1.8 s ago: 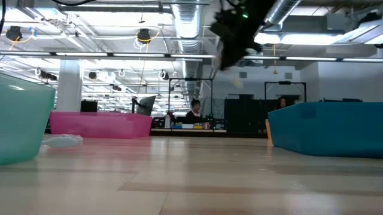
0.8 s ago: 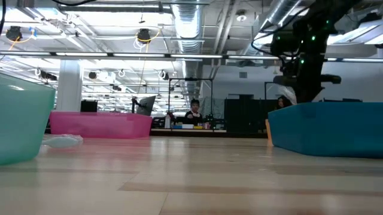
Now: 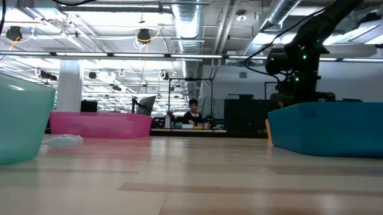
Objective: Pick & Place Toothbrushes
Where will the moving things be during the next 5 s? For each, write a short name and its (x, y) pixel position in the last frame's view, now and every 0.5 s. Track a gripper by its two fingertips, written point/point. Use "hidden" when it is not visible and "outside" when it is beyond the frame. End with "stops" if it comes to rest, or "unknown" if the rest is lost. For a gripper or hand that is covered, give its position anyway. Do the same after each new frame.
robot's right gripper: (296, 127)/(300, 127) (283, 105)/(296, 107) (281, 57)/(289, 67) (301, 4)/(304, 25) outside outside outside outside outside outside outside

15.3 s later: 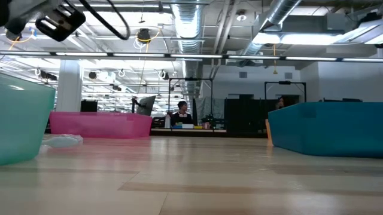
wrapped green and white toothbrush: (35, 5) (37, 2) (34, 1) (33, 1) (33, 1) (36, 2) (37, 2) hidden hidden (262, 6) (320, 16)
robot's left gripper: (14, 26)/(8, 23) (23, 23)/(17, 20) (24, 17)/(18, 14) (26, 14)/(20, 10) (31, 17)/(25, 14) (40, 17)/(20, 6) outside outside outside outside outside
robot's right gripper: outside outside outside outside/(83, 11) outside outside/(76, 1) outside outside outside (295, 15)/(296, 16) (338, 16)/(338, 17)

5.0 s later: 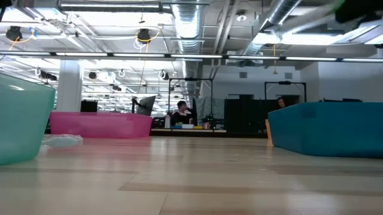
wrapped green and white toothbrush: (320, 16) (330, 76) hidden hidden hidden hidden hidden hidden hidden hidden hidden
robot's left gripper: outside outside outside outside outside outside (90, 31)/(75, 20) (59, 60)/(46, 48) (64, 72)/(57, 59) (73, 49)/(72, 31) outside
robot's right gripper: (338, 16)/(338, 17) (347, 90)/(347, 91) (347, 121)/(346, 121) (369, 142)/(368, 143) (370, 139)/(366, 142) (305, 57)/(299, 70) outside/(228, 1) (160, 61)/(167, 66) (149, 46)/(149, 57) (151, 55)/(153, 65) (147, 47)/(147, 59)

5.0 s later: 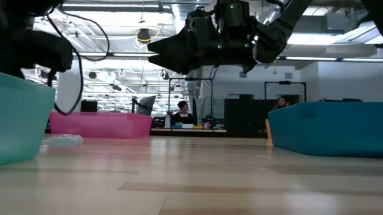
wrapped gray and white toothbrush: (48, 142) (47, 140) (51, 139) (54, 138) (54, 138) (54, 138) (53, 137) (58, 127) (88, 93) (102, 87) (107, 99)
robot's left gripper: outside outside (10, 140)/outside (42, 128)/(38, 128) (48, 124)/(42, 123) (57, 132)/(51, 134) (53, 143)/(44, 147) (53, 137)/(52, 137) (95, 91)/(95, 91) (119, 82)/(119, 82) (115, 98)/(115, 98)
robot's right gripper: (147, 47)/(147, 59) (143, 38)/(142, 52) (142, 33)/(140, 49) (142, 35)/(140, 51) (142, 35)/(140, 52) (143, 38)/(140, 55) (143, 41)/(141, 58) (144, 44)/(141, 60) (143, 43)/(141, 59) (144, 42)/(140, 59) (145, 45)/(140, 62)

